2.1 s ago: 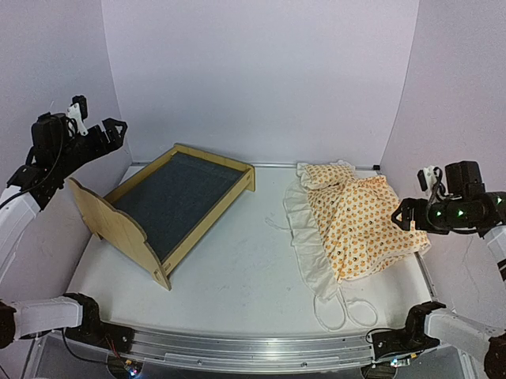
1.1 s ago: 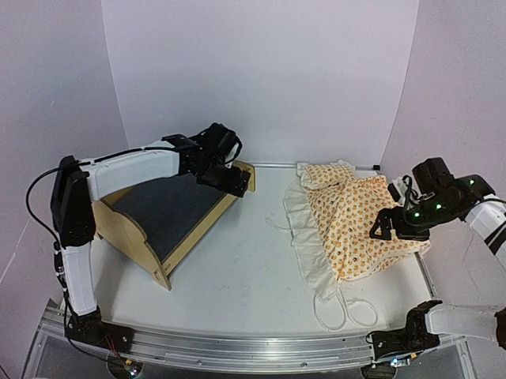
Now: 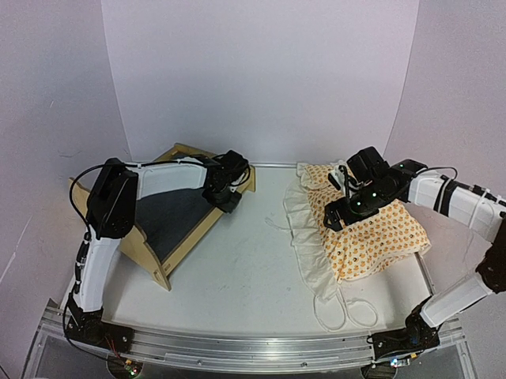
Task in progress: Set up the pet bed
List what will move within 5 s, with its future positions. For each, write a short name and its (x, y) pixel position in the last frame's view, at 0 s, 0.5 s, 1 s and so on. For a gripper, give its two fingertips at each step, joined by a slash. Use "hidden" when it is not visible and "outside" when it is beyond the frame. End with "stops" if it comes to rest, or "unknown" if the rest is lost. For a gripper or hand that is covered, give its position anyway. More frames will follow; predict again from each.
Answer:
wooden pet bed frame: (164, 210) (194, 234) (206, 239) (205, 238) (204, 224) (213, 209) (211, 205) (206, 205) stops
duck-print mattress with ruffles and ties: (352, 229) (355, 229) (361, 231) (360, 231) (359, 231) (360, 235) (363, 245) (362, 248) (361, 248) (362, 242) (339, 212)
robot's left gripper: (223, 205)/(229, 209) (252, 254)/(257, 261) (238, 220)/(261, 241) (163, 177)/(194, 178) (175, 158)/(208, 156) (178, 184)/(209, 180) (158, 233)/(186, 216) (156, 216)/(184, 201) (163, 204)/(192, 192) (167, 200)/(195, 190) (185, 198)/(210, 187)
robot's right gripper: (325, 224)/(352, 213) (311, 211)/(338, 201) (287, 205)/(309, 199) (287, 206)/(293, 204) (292, 210)/(295, 209) (305, 229)/(308, 230) (254, 242)/(279, 246) (309, 233)/(339, 216) (359, 251)/(375, 231) (381, 232)/(381, 232) (380, 192)/(380, 192)

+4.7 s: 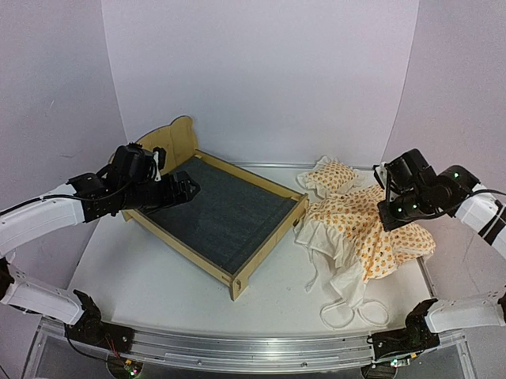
duck-print mattress with ruffles and ties: (364, 235) (317, 191) (271, 154) (234, 211) (229, 215) (227, 213) (229, 211) (239, 161) (251, 151) (246, 175) (232, 201)
robot's left gripper: (172, 199)/(199, 188) (195, 194)/(217, 182) (150, 172)/(168, 156) (133, 178)/(158, 162) (191, 157)/(219, 152) (215, 156)/(234, 151) (233, 172)/(240, 168) (229, 112)/(229, 112) (207, 61)/(207, 61) (227, 106)/(228, 105) (153, 177)/(182, 167)
robot's right gripper: (385, 216)/(385, 216) (367, 123)/(367, 123) (277, 78)/(277, 78) (272, 233)/(284, 235) (315, 209)/(341, 226) (296, 188)/(311, 210) (298, 189)/(299, 190) (308, 124)/(309, 125) (336, 74)/(336, 75) (295, 62)/(296, 63) (275, 173)/(297, 185)

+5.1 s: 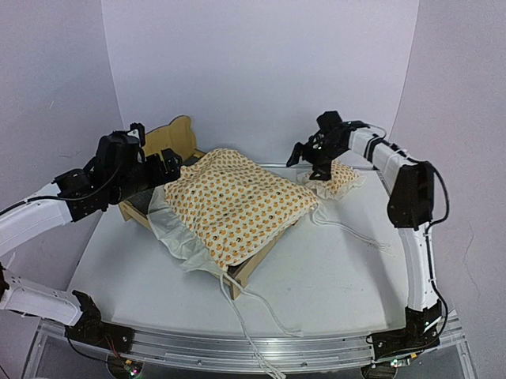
wooden pet bed frame: (206, 205) (206, 205) (206, 205) (206, 205) (206, 205) (206, 205) (206, 205) (206, 205) (206, 205) (204, 201) (201, 195)
duck-print mattress with ruffles and ties: (229, 207) (229, 207) (229, 207) (225, 206) (223, 206) (218, 205) (213, 205) (213, 205) (213, 205) (211, 201) (209, 194)
robot's left gripper: (150, 171)/(180, 161) (171, 147)/(195, 145) (168, 174)/(183, 176) (164, 170)/(164, 170) (159, 162)/(159, 162) (138, 144)/(139, 144) (129, 165)/(129, 165) (118, 171)/(140, 171) (143, 189)/(165, 182) (179, 240)/(200, 237) (207, 247)/(232, 251)
robot's right gripper: (287, 166)/(310, 178) (301, 199)/(327, 212) (296, 191)/(321, 208) (293, 199)/(312, 214) (290, 192)/(305, 206) (285, 177)/(294, 186) (278, 180)/(287, 187) (273, 170)/(295, 182) (298, 212)/(326, 220) (267, 236)/(284, 246) (267, 217)/(281, 227)

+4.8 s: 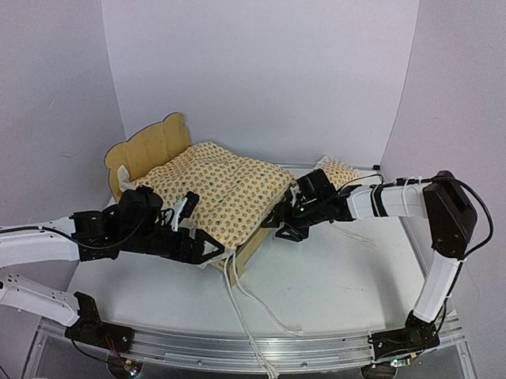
wooden pet bed frame: (202, 197) (201, 191) (201, 191) (206, 193) (212, 197) stops
duck-print mattress with ruffles and ties: (210, 196) (209, 190) (209, 190) (212, 190) (217, 191) (221, 193) (221, 193) (221, 192) (221, 192) (221, 191) (220, 187)
robot's left gripper: (201, 247)/(223, 249) (215, 234)/(239, 241) (216, 241)/(226, 245) (206, 234)/(206, 234) (201, 233)/(202, 233) (202, 232)/(203, 232) (203, 232)/(203, 232) (202, 231)/(203, 232) (203, 229)/(203, 229) (203, 229)/(203, 229) (197, 217)/(197, 217)
robot's right gripper: (264, 225)/(278, 234) (271, 225)/(294, 237) (253, 217)/(269, 237) (252, 220)/(260, 235) (269, 225)/(278, 239) (287, 270)/(308, 265) (280, 286)/(292, 278) (269, 283)/(280, 278) (271, 287)/(281, 282) (270, 281)/(270, 281) (258, 233)/(259, 232)

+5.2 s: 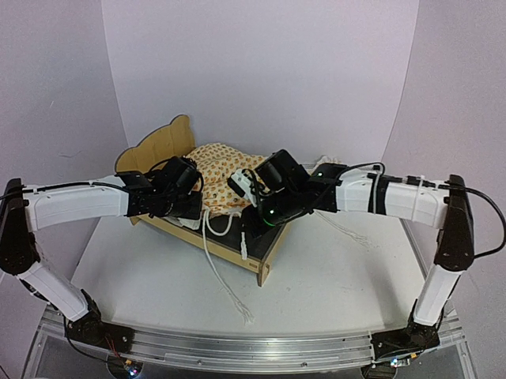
robot's right gripper: (239, 228)/(240, 228) (241, 227)/(242, 227) (238, 223)/(239, 222) (234, 231)/(235, 231) (237, 228)/(237, 228) (238, 241)/(238, 241) (235, 250)/(240, 249) (239, 250)/(255, 246) (238, 235)/(247, 233) (241, 239)/(246, 238) (245, 247)/(245, 247)

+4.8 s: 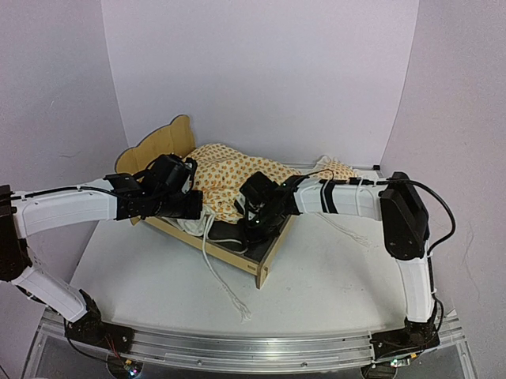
robot's right gripper: (244, 245)/(244, 245) (242, 250)/(242, 250) (242, 244)/(242, 244) (245, 220)/(245, 220) (237, 210)/(238, 209) (231, 211)/(232, 211) (233, 229)/(234, 228) (227, 240)/(227, 239) (237, 251)/(237, 251) (224, 257)/(244, 251) (219, 264)/(232, 255)

